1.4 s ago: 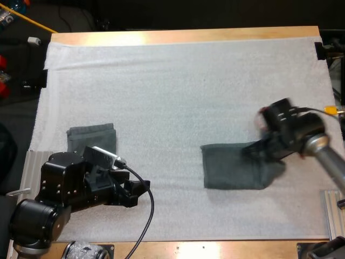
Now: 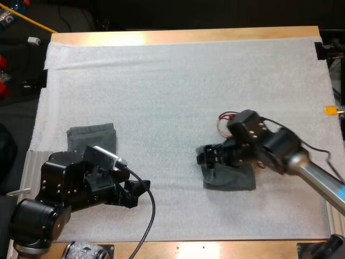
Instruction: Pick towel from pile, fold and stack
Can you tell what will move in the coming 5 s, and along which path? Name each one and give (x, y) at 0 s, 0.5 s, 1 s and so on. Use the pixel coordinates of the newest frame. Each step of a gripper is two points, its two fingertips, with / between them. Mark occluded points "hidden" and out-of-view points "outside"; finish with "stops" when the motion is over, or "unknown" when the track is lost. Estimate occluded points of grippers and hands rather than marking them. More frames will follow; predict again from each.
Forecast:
dark green towel: (226, 166) (226, 166) (226, 166) (226, 166) (226, 166) (228, 166) (220, 162) (160, 145) (112, 139) (93, 141) (90, 147)
robot's left gripper: (131, 175)/(150, 181) (132, 169)/(151, 175) (153, 159)/(172, 160) (194, 162)/(215, 160) (201, 172)/(221, 166) (216, 178)/(235, 172) (224, 174)/(224, 173) (162, 140)/(163, 140) (106, 137)/(107, 137) (87, 138)/(88, 138) (53, 138)/(74, 139)
robot's right gripper: (202, 160)/(225, 150) (232, 166)/(260, 152) (259, 181)/(289, 165) (266, 186)/(296, 170) stops

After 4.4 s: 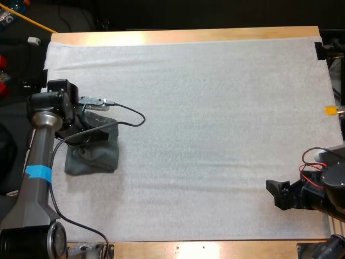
dark green towel: (94, 139) (89, 147) stops
robot's left gripper: (89, 137)/(89, 137) (52, 138)/(73, 139) (77, 145)/(96, 143) (90, 159)/(108, 156) (77, 124)/(97, 122) (73, 124)/(93, 122) (66, 126)/(88, 123) (62, 132)/(85, 130) (40, 185)/(69, 186) (24, 248)/(53, 248) (43, 217)/(70, 215)
robot's right gripper: (268, 185)/(298, 168) (268, 185)/(298, 168) (268, 185)/(298, 168) (268, 185)/(298, 168) (267, 183)/(296, 165) (247, 149)/(277, 133) (295, 119)/(330, 112) (334, 127)/outside outside outside (340, 198)/outside

